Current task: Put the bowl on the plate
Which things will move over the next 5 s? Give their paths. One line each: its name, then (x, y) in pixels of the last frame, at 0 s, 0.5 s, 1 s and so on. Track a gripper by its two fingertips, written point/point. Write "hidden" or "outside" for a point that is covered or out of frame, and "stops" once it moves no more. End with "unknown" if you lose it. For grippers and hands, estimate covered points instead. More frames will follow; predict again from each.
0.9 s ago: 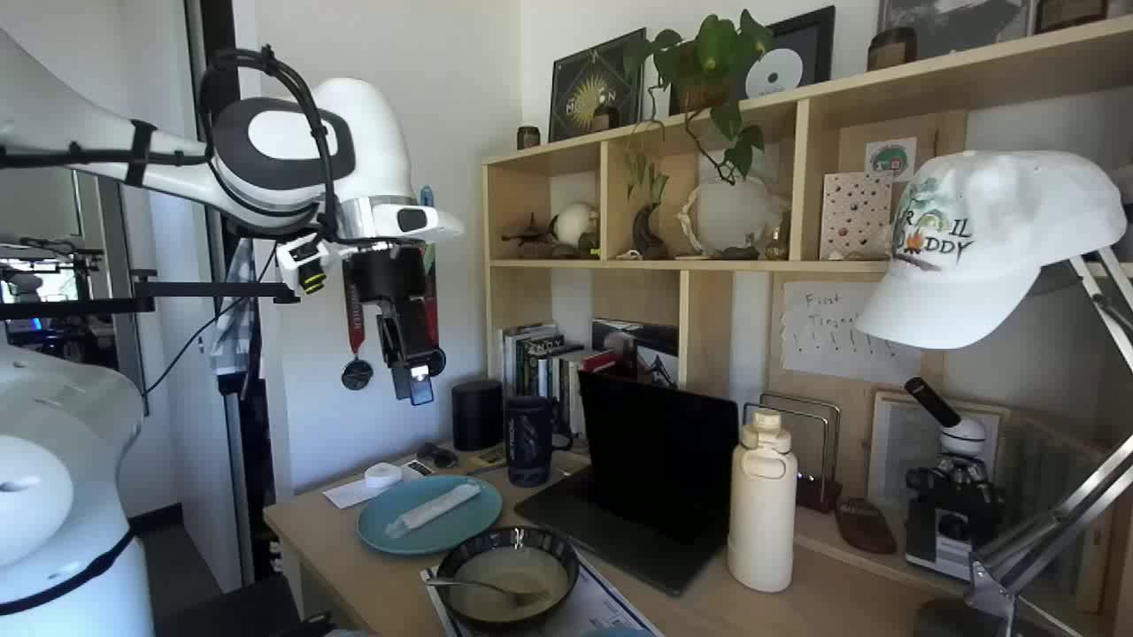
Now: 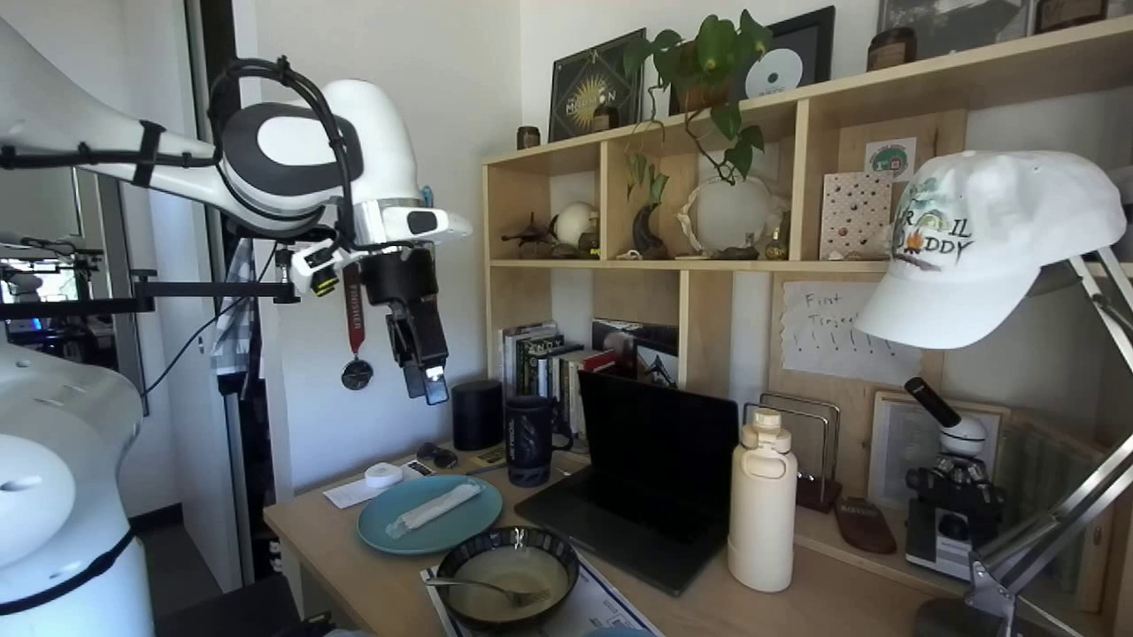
black bowl: (508, 579) (508, 579) (508, 579) (508, 579) (508, 579) (508, 579) (508, 579) (503, 570) (496, 556) (479, 526) (458, 500)
metal fork: (487, 589) (487, 589) (487, 589) (487, 589) (487, 589) hidden hidden hidden (478, 566) (454, 531) (427, 499)
gripper: (443, 400)/(422, 395) (515, 440)/(483, 429) (551, 503)/(516, 479) (560, 548)/(528, 515) (555, 586)/(526, 545) outside/(507, 588) outside/(500, 630) (526, 629)/(520, 618) (536, 585)/(531, 579) (520, 533)/(516, 527) (504, 511)/(499, 505)

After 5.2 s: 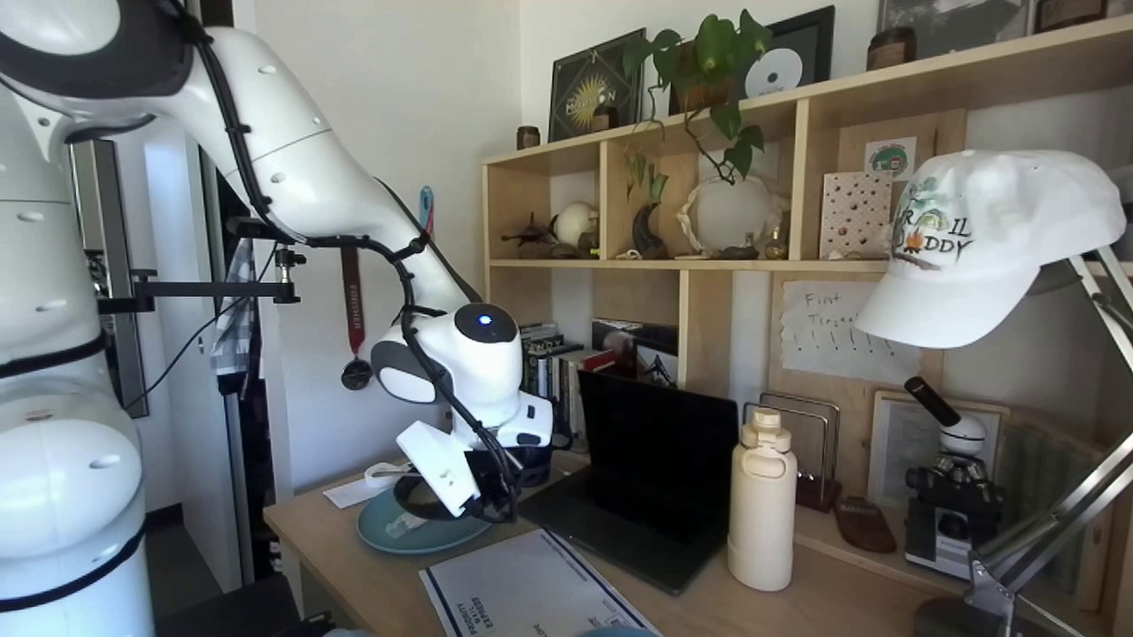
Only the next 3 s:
black bowl: (450, 490) (434, 489) (422, 491) stops
metal fork: (416, 487) (402, 489) (390, 494) stops
gripper: (491, 507)/(486, 502) (471, 497)/(466, 493) (466, 504)/(461, 500) (462, 512)/(457, 508) (481, 513)/(455, 495) (508, 487)/(466, 468) (522, 433)/(477, 421)

